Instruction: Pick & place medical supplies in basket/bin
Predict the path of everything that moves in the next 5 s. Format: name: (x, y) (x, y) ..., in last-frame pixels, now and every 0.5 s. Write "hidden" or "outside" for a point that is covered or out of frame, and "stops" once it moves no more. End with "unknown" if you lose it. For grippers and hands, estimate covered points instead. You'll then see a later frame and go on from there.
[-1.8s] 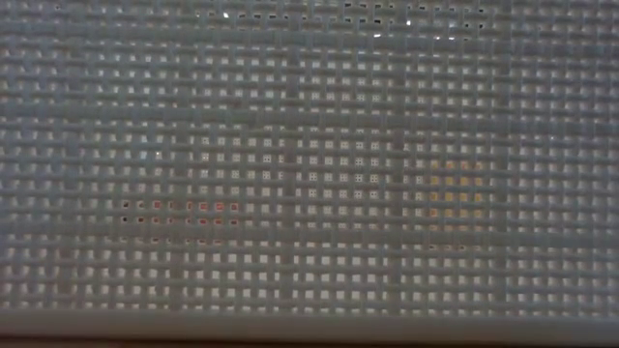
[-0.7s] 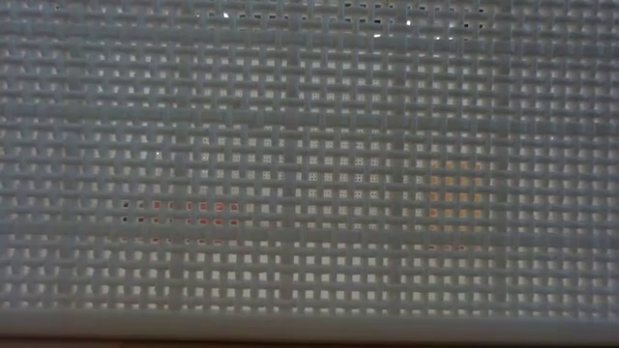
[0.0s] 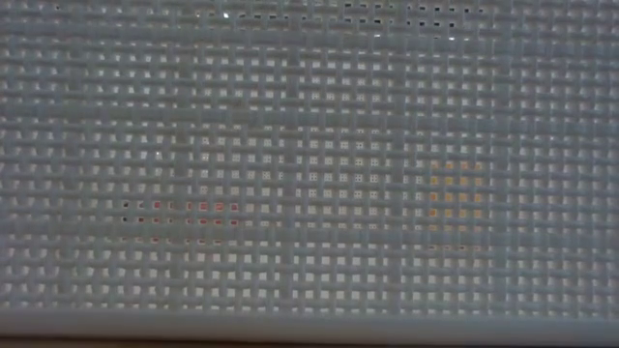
yellow medicine package: (457, 205) (457, 205) (457, 205) (445, 207) (423, 204) (415, 190) (410, 181) (416, 193) (428, 197) stops

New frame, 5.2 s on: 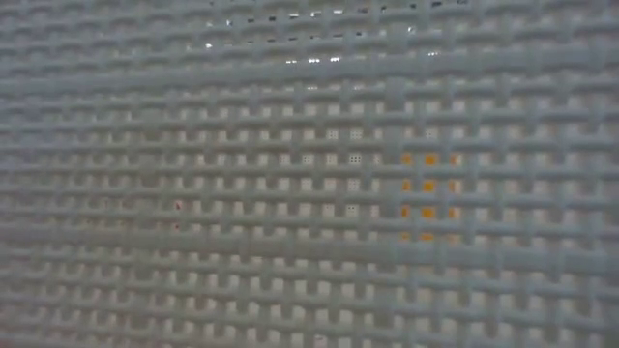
white woven plastic basket: (309, 174) (309, 174) (309, 174) (309, 174) (309, 174) (309, 174) (309, 172) (309, 166) (309, 160) (309, 153) (309, 149)
red and dark blue medicine box: hidden hidden hidden (157, 135) (148, 174) (136, 224) (133, 240) (140, 236) (147, 232) (163, 230) (176, 230)
yellow medicine package: (428, 197) (428, 197) (428, 197) (428, 197) (428, 197) (428, 197) (427, 199) (422, 203) (417, 207) (413, 209) (412, 209)

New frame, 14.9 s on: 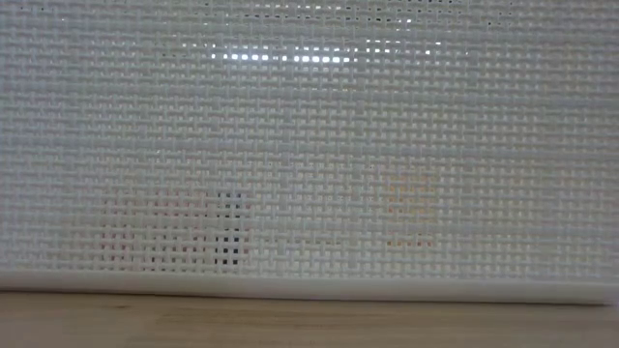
yellow medicine package: (412, 209) (412, 209) (412, 209) (412, 209) (412, 209) (412, 209) (412, 209) (422, 208) (430, 208) (435, 208) (438, 208)

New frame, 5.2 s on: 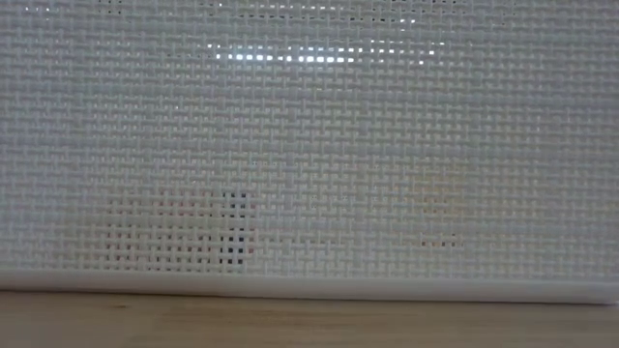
red and dark blue medicine box: (180, 230) (180, 230) (180, 230) (180, 230) (180, 230) (186, 231) (193, 233) stops
yellow medicine package: (438, 208) (438, 208) (438, 208) (438, 208) (438, 208) (444, 209) (451, 210) stops

